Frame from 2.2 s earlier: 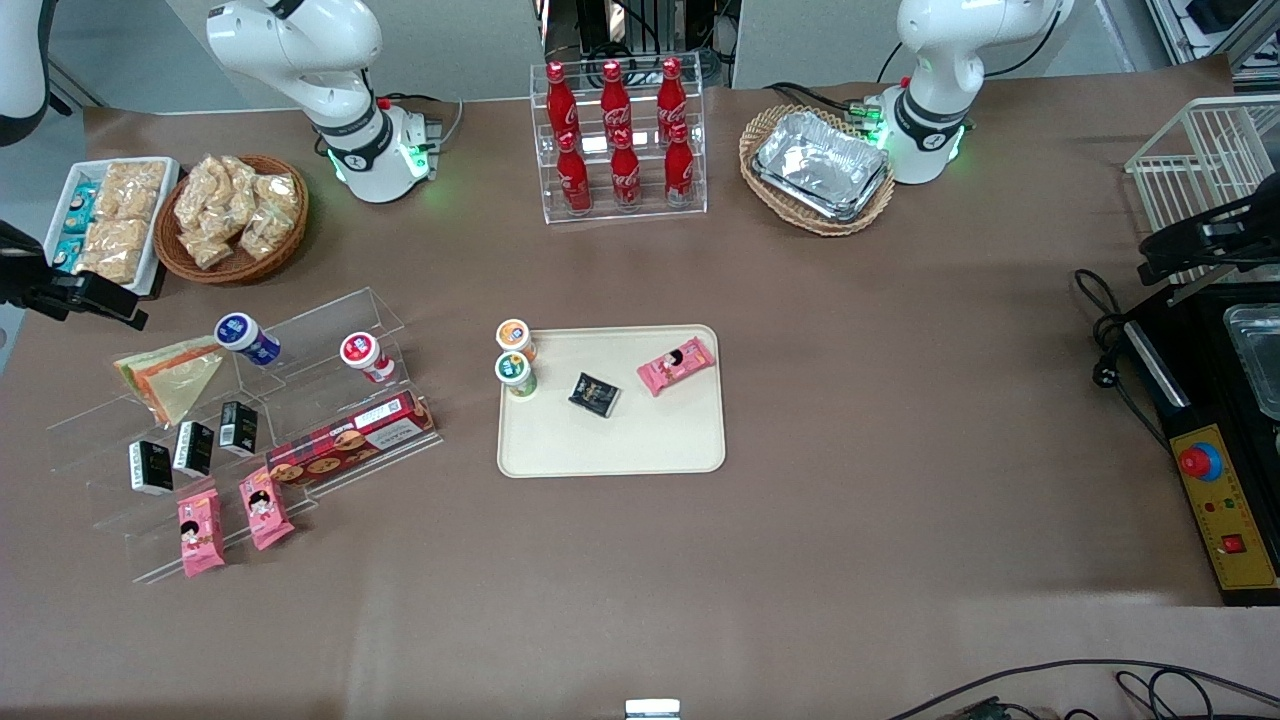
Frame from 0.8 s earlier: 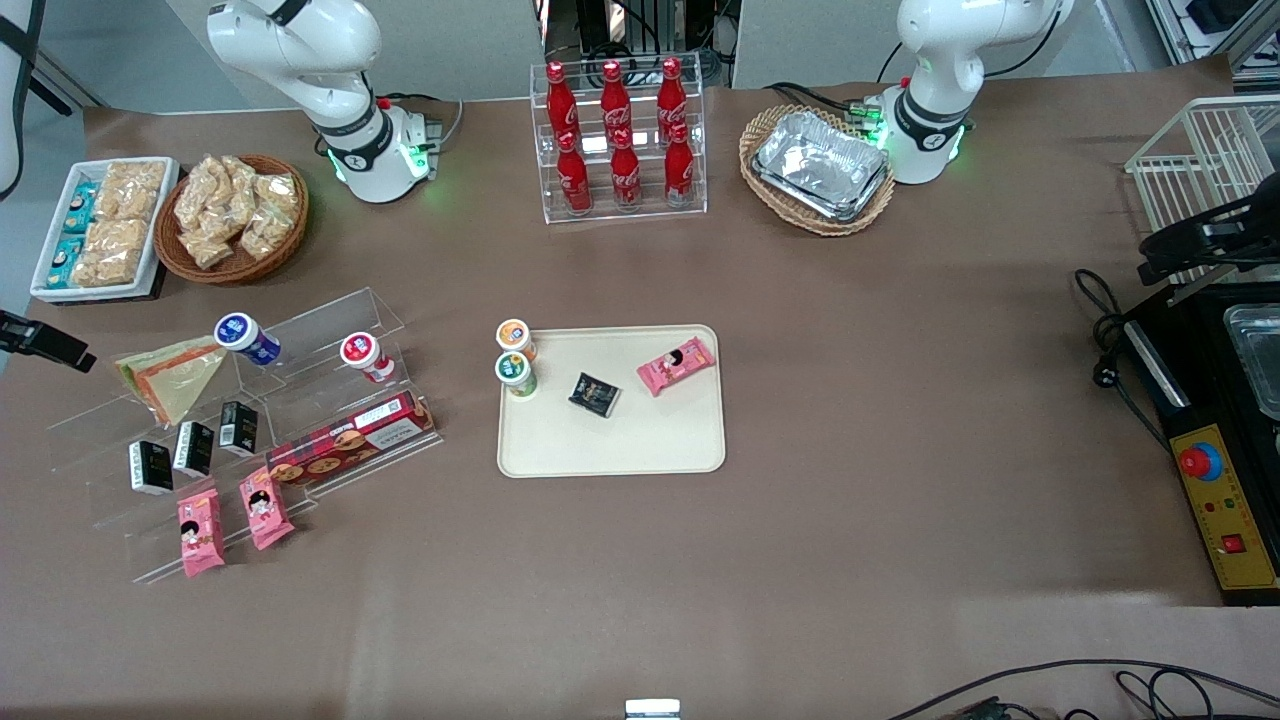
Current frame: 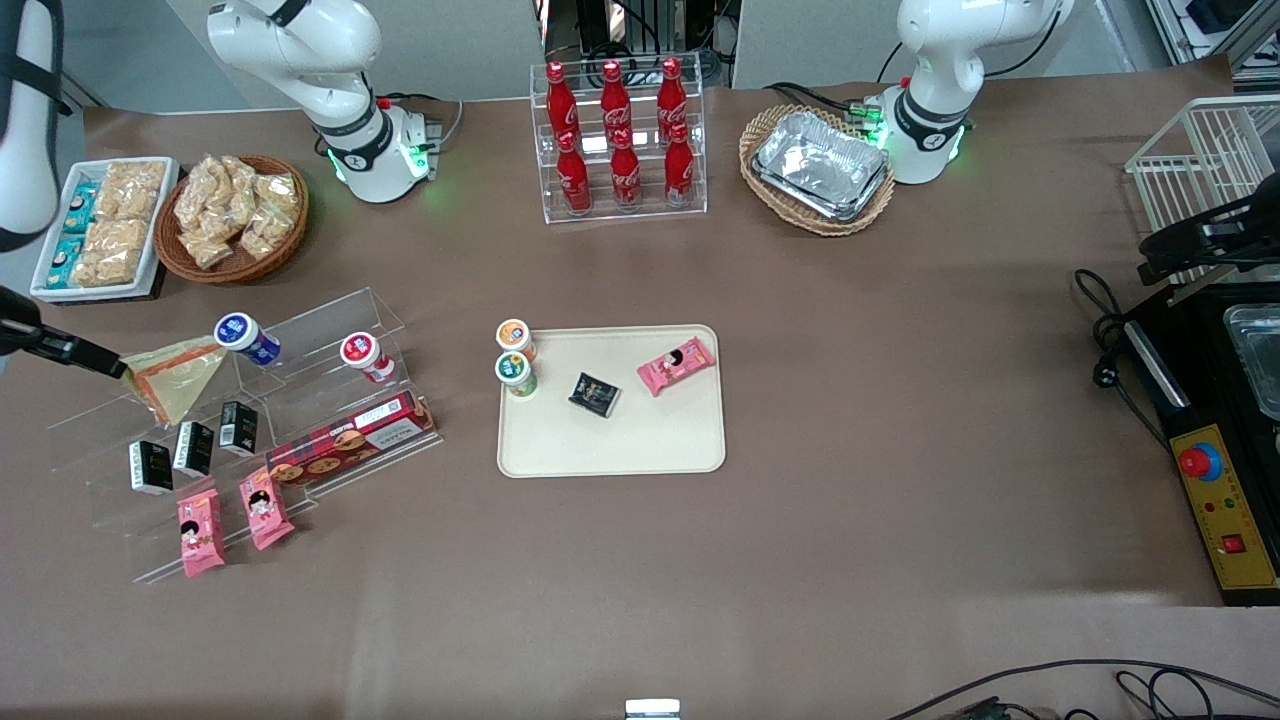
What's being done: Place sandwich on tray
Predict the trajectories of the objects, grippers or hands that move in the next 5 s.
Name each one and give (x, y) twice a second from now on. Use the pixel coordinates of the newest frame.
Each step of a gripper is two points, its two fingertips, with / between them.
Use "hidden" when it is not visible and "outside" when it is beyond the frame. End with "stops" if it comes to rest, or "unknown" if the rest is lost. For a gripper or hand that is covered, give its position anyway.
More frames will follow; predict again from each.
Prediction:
wrapped triangular sandwich: (172, 378) (172, 378) (172, 378) (172, 378) (172, 378) (173, 378) (173, 373) (166, 346) (197, 324) (324, 331) (446, 367)
black two-finger gripper: (122, 376)/(128, 364) (143, 374)/(148, 362) (163, 372)/(169, 360) (168, 372)/(174, 360) (170, 374)/(176, 362) (163, 373)/(169, 361) (153, 368)/(159, 356) (139, 344)/(145, 332) (164, 323)/(171, 311) (286, 335)/(297, 322) (404, 378)/(417, 363)

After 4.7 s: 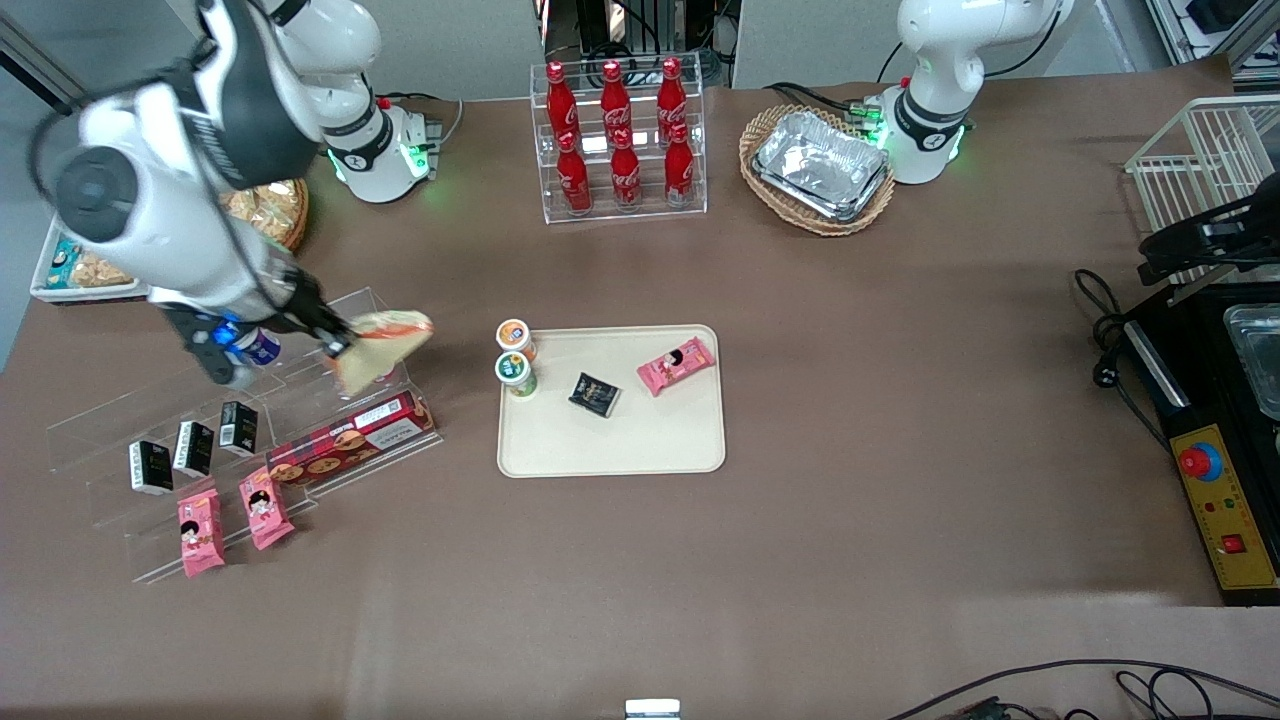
wrapped triangular sandwich: (382, 346) (490, 382) (560, 413) (591, 430) (599, 441) (597, 446) stops
black two-finger gripper: (340, 354)/(352, 340) (448, 396)/(463, 379) (525, 432)/(536, 412) (570, 446)/(574, 424) (583, 456)/(585, 433) (585, 467)/(587, 438) (587, 478)/(587, 441) (586, 486)/(586, 443) (569, 472)/(569, 433) (511, 455)/(508, 422) (414, 436)/(407, 409)

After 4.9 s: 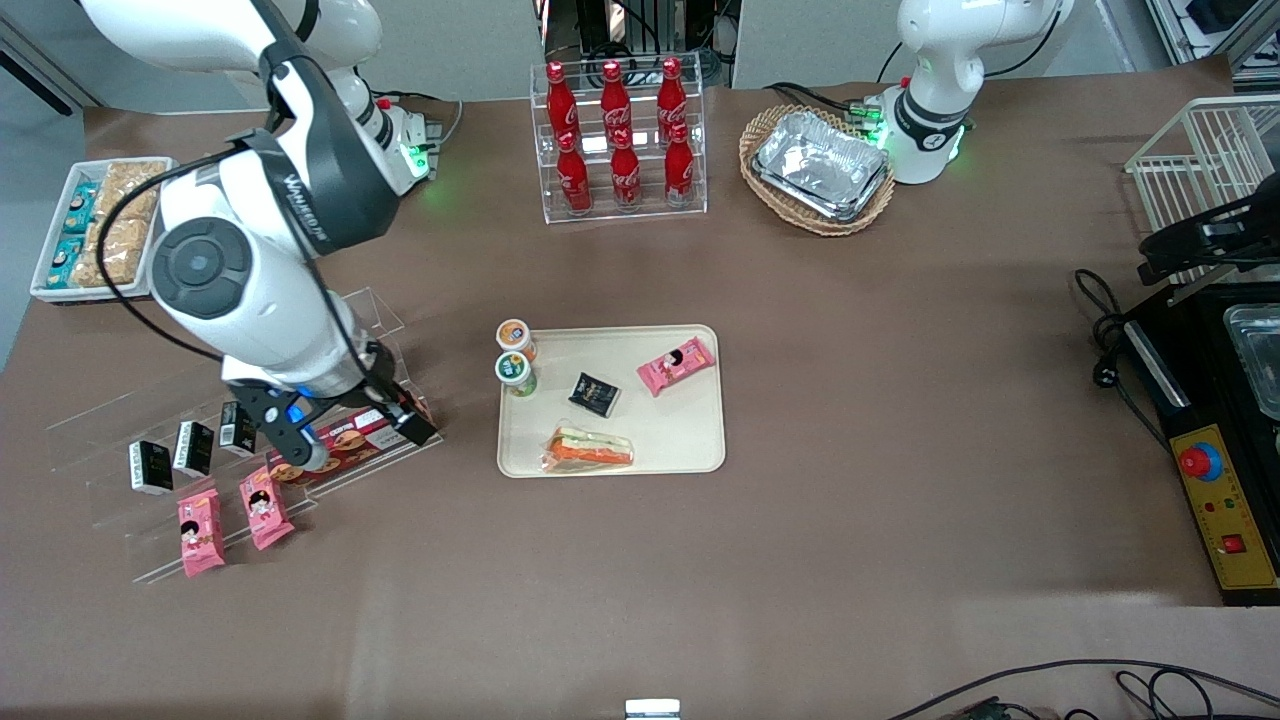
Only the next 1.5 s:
black two-finger gripper: (424, 440)/(416, 412) (355, 413)/(351, 387) (286, 386)/(286, 362) (218, 360)/(222, 338)

